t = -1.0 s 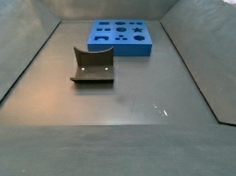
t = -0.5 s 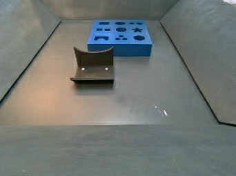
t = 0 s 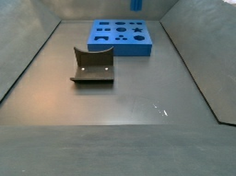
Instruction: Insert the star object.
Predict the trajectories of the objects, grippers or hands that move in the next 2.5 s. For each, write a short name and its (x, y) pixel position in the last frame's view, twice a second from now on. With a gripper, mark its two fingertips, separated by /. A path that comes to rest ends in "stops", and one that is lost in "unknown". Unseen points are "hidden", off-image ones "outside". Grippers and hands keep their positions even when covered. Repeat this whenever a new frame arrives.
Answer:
blue star-shaped peg: (136, 1) (139, 8) (139, 14) (139, 19) (139, 26) (139, 31)
robot gripper: outside outside (136, 6)/(145, 7) (135, 9)/(145, 10) (136, 16)/(145, 17) (136, 21)/(145, 23)

